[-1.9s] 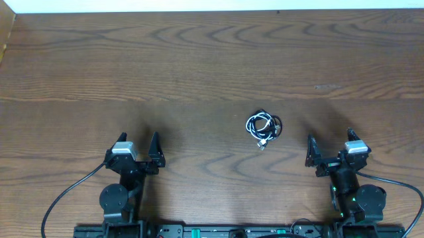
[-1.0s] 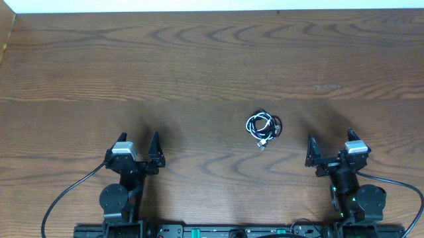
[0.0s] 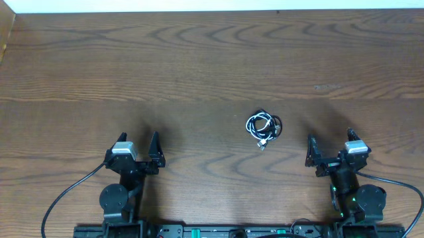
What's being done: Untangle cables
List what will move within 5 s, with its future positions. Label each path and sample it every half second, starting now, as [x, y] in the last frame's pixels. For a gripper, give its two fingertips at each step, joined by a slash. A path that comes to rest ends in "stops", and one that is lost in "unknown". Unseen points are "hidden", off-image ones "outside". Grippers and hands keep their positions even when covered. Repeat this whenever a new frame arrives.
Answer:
robot's left gripper: [127, 133]/[156, 133] [127, 133]/[156, 133] [127, 133]/[156, 133] [127, 133]/[156, 133] [127, 133]/[156, 133] [129, 135]/[156, 133] [131, 138]/[158, 134] [133, 128]/[160, 122] [158, 108]/[186, 111] [186, 116]/[216, 125] [195, 87]/[226, 92]
robot's right gripper: [310, 135]/[346, 130] [310, 135]/[346, 130] [310, 135]/[346, 130] [310, 135]/[347, 130] [310, 135]/[347, 130] [310, 135]/[347, 130] [309, 137]/[342, 136] [307, 133]/[340, 135] [304, 130]/[336, 133] [302, 124]/[333, 127] [296, 122]/[326, 124]

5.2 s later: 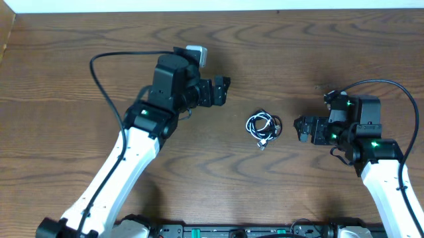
white cable: [262, 128] [262, 128] [262, 128] [265, 129] [268, 124] [275, 126] [281, 128] [282, 135] [267, 141] [274, 143] [283, 139]
black cable: [266, 126] [266, 126] [266, 126] [269, 127] [270, 122] [278, 125] [283, 126] [283, 130] [267, 136] [274, 138] [284, 136]
robot's left gripper: [199, 74]/[230, 79] [221, 98]/[249, 101] [240, 120]/[258, 128] [255, 125]/[257, 125] [262, 118]/[263, 119] [268, 123]/[269, 123] [283, 121]/[284, 121] [287, 132]/[288, 132] [254, 141]/[255, 141] [277, 139]/[278, 139] [283, 142]/[283, 143]
robot's right gripper: [296, 122]/[326, 124] [295, 124]/[325, 125] [295, 124]/[325, 126] [295, 124]/[325, 126] [295, 124]/[325, 126] [289, 126]/[314, 127] [287, 130]/[309, 130] [289, 132]/[312, 137] [305, 140]/[328, 148] [278, 138]/[298, 137] [292, 138]/[294, 138]

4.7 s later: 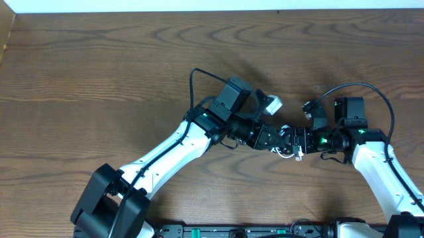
white cable: [284, 143] [282, 136] [290, 129] [278, 128] [271, 131] [264, 134] [263, 135] [264, 136] [264, 136] [255, 136] [238, 135]
black cable: [285, 139] [284, 135] [291, 128] [281, 128] [274, 130] [266, 132] [267, 133] [268, 134] [267, 133] [259, 131] [244, 127]
robot's left gripper: [285, 144]/[286, 144] [276, 135]/[277, 136] [261, 120]/[275, 125] [245, 127]/[264, 131] [230, 118]/[252, 122] [247, 122]/[259, 124] [246, 119]/[263, 122] [244, 122]/[260, 114] [245, 126]/[256, 117] [248, 121]/[249, 121] [237, 96]/[238, 96]
robot's right gripper: [280, 139]/[299, 137] [292, 139]/[295, 139] [300, 141]/[300, 142] [288, 138]/[288, 139] [280, 139]/[280, 139] [272, 143]/[273, 143] [276, 145]/[276, 145] [275, 145]/[276, 145] [275, 145]/[275, 145] [276, 145]/[276, 145] [291, 148]/[297, 149]

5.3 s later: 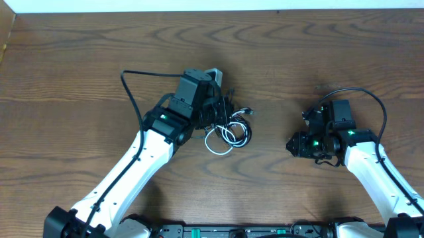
white cable: [229, 134] [230, 135] [231, 136] [231, 136] [231, 136] [231, 136] [232, 136] [236, 133] [243, 125] [249, 124] [239, 123]
black cable: [236, 124] [236, 123] [237, 121] [237, 121] [237, 121] [237, 121] [238, 122] [242, 121] [247, 117] [253, 117] [244, 113]
robot's left gripper: [232, 107]/[234, 107] [240, 99]/[245, 100] [217, 117]/[235, 119] [209, 131]/[228, 131] [208, 136]/[226, 134] [213, 141]/[230, 138] [223, 138]/[236, 136] [232, 131]/[234, 131] [237, 120]/[238, 120] [242, 122]/[244, 122] [232, 118]/[233, 118]
robot's right gripper: [288, 146]/[298, 148] [287, 145]/[298, 146] [279, 144]/[306, 148] [279, 144]/[306, 148] [279, 144]/[306, 148] [279, 144]/[306, 148] [279, 144]/[306, 148] [279, 143]/[306, 147] [267, 126]/[286, 129] [263, 127]/[273, 129] [271, 139]/[285, 146]

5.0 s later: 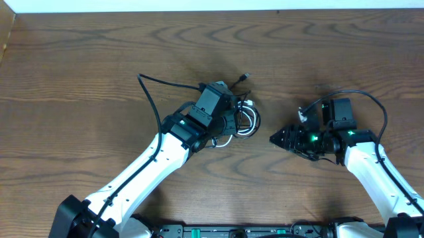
white cable: [239, 123] [246, 130] [252, 132] [252, 132] [251, 131] [251, 132] [253, 140] [254, 147] [255, 151] [259, 154] [263, 156]
black cable: [244, 113] [250, 119] [254, 123] [254, 121] [254, 120] [254, 120] [256, 125] [258, 131] [260, 136] [263, 138] [265, 141]
robot's left gripper: [232, 118]/[233, 118] [239, 124]/[240, 124] [246, 127]/[248, 127] [250, 129]/[251, 129] [248, 130]/[252, 130] [248, 129]/[253, 129] [249, 127]/[255, 127] [249, 131]/[255, 130] [258, 134]/[266, 134] [257, 140]/[265, 139] [261, 142]/[269, 141]
robot's right gripper: [271, 139]/[285, 146] [265, 128]/[274, 133] [267, 132]/[273, 135] [267, 139]/[267, 139] [268, 133]/[268, 133] [257, 126]/[257, 126] [255, 128]/[255, 128] [263, 142]/[263, 142] [266, 148]/[266, 148] [268, 148]/[268, 148] [275, 155]/[275, 155]

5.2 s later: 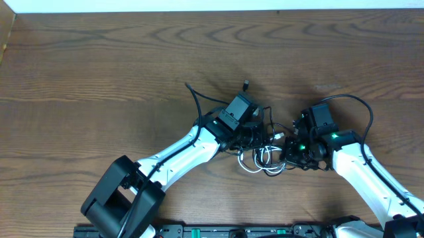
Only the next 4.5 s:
white cable: [264, 157] [265, 157] [266, 157] [266, 157] [267, 151] [277, 136] [297, 118] [303, 107] [271, 116] [271, 111]
black cable: [266, 141] [267, 142] [267, 142] [264, 141] [261, 135] [257, 122] [252, 105] [243, 99] [230, 122] [240, 121]
robot's left gripper: [263, 141]/[271, 140] [266, 139]/[274, 137] [270, 142]/[279, 141] [269, 141]/[280, 141] [259, 134]/[260, 134] [221, 99]/[222, 99] [164, 76]/[165, 75] [156, 87]/[169, 77] [213, 106]/[229, 102] [252, 112]/[267, 115]
robot's right gripper: [282, 158]/[282, 158] [284, 156]/[284, 156] [284, 156]/[284, 156] [284, 155]/[284, 155] [284, 155]/[284, 155] [306, 139]/[306, 139] [331, 109]/[331, 109] [307, 101]/[307, 101] [277, 107]/[277, 107] [276, 104]/[276, 104]

